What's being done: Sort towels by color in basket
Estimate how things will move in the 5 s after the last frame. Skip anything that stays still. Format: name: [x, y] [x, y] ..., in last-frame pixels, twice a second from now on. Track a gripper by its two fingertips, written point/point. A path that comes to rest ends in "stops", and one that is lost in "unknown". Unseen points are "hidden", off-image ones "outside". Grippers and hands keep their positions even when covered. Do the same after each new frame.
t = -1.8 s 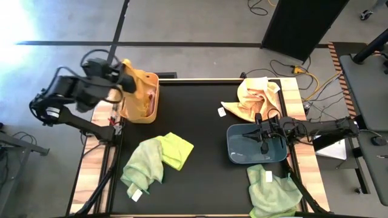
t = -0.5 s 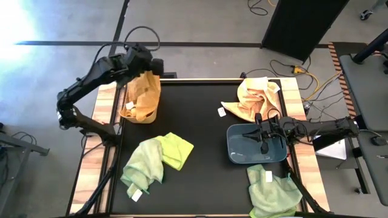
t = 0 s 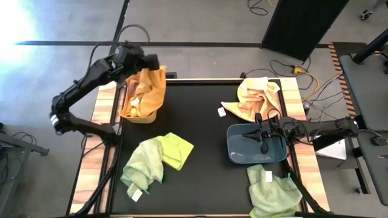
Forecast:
orange towel: [145, 92] [141, 94] [141, 98] [144, 98] [142, 95] [142, 95] stops
left gripper: [144, 68]/[145, 70] [126, 84]/[128, 86] [129, 101]/[130, 102] [140, 102]/[142, 104] [133, 101]/[135, 102] [138, 94]/[141, 96] [143, 76]/[152, 84] [151, 89]/[159, 98] [146, 92]/[151, 96] stops
right gripper: [242, 134]/[242, 136] [242, 134]/[242, 136] [242, 134]/[242, 136] [242, 134]/[242, 136] [244, 131]/[244, 132] [245, 128]/[245, 129] stops

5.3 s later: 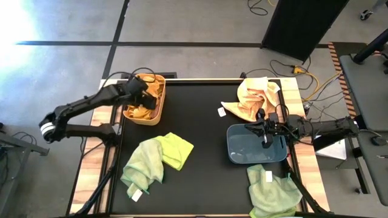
peach towel: [255, 99] [255, 99] [255, 99] [255, 100] [255, 102] [254, 103] [250, 104] [232, 105] [214, 106] [205, 111] [205, 113]
left gripper: [149, 95]/[152, 98] [148, 94]/[151, 97] [146, 93]/[150, 96] [152, 96]/[155, 103] [161, 101]/[161, 112] [164, 107]/[164, 119] [164, 111]/[166, 122] [165, 110]/[166, 121] [166, 109]/[167, 121] [166, 109]/[167, 121] [167, 112]/[168, 124]
right gripper: [244, 125]/[244, 127] [247, 112]/[248, 123] [248, 101]/[245, 118] [245, 96]/[240, 109] [244, 91]/[240, 102] [243, 92]/[240, 99] [237, 97]/[236, 99] [213, 99]/[213, 101] [190, 101]/[190, 103] [189, 120]/[189, 122] [188, 120]/[192, 129]

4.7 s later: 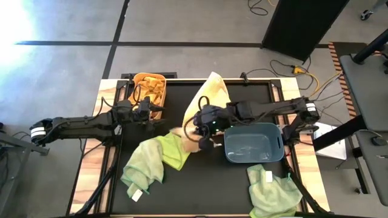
peach towel: [204, 113] [206, 112] [206, 112] [206, 111] [207, 109] [203, 110] [193, 109] [157, 98] [129, 89] [134, 92] [139, 96]
left gripper: [166, 108]/[166, 121] [168, 114]/[169, 127] [181, 118]/[181, 129] [192, 118]/[192, 127] [200, 119]/[200, 123] [197, 117]/[197, 121] [186, 113]/[186, 116] [141, 94]/[142, 97] [108, 79]/[109, 82] [120, 82]/[122, 85] [132, 85]/[134, 87]
right gripper: [193, 130]/[193, 133] [185, 113]/[192, 127] [197, 107]/[200, 121] [212, 106]/[211, 122] [222, 113]/[219, 129] [225, 118]/[222, 134] [227, 122]/[225, 138] [228, 123]/[226, 139] [229, 124]/[226, 139] [227, 125]/[225, 140] [225, 125]/[223, 141]

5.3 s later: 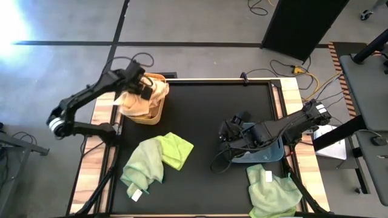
left gripper: [139, 87]/[141, 89] [144, 90]/[146, 93] [143, 83]/[146, 88] [135, 86]/[137, 92] [131, 90]/[133, 96] [135, 90]/[137, 94] [144, 94]/[147, 96] [147, 94]/[149, 96] [147, 96]/[150, 99] [145, 102]/[148, 105] [140, 91]/[143, 94]

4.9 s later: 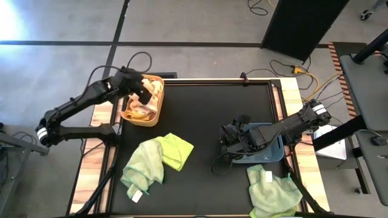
left gripper: [139, 89]/[141, 91] [147, 101]/[148, 104] [153, 102]/[154, 105] [152, 90]/[154, 93] [152, 88]/[155, 91] [154, 88]/[157, 90] [152, 90]/[155, 93] [148, 92]/[150, 94] [147, 101]/[149, 104] [148, 113]/[149, 115] [145, 108]/[147, 111]

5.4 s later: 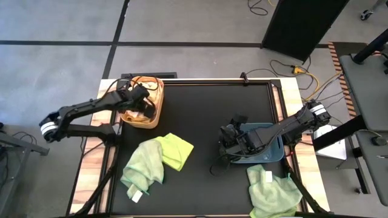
neon yellow-green towel: [174, 150] [174, 150] [174, 150] [174, 150] [174, 150] [174, 150] [173, 150] [178, 149] [193, 145] [213, 142] [231, 144]
pale green towel: [143, 167] [143, 167] [143, 167] [143, 167] [143, 167] [143, 167] [143, 168] [148, 169] [158, 169] [162, 170] [163, 170]
left gripper: [143, 104]/[145, 107] [140, 99]/[142, 102] [141, 102]/[142, 105] [154, 119]/[153, 124] [153, 116]/[154, 119] [158, 129]/[158, 132] [168, 159]/[167, 160] [167, 157]/[167, 159] [167, 154]/[167, 156] [167, 151]/[167, 153] [167, 150]/[167, 152]
right gripper: [223, 130]/[221, 145] [223, 130]/[221, 145] [223, 130]/[221, 145] [223, 130]/[221, 145] [219, 133]/[217, 149] [199, 142]/[196, 156] [173, 149]/[171, 159] [173, 149]/[172, 152] [183, 143]/[183, 145] [214, 138]/[214, 140] [238, 136]/[238, 139]

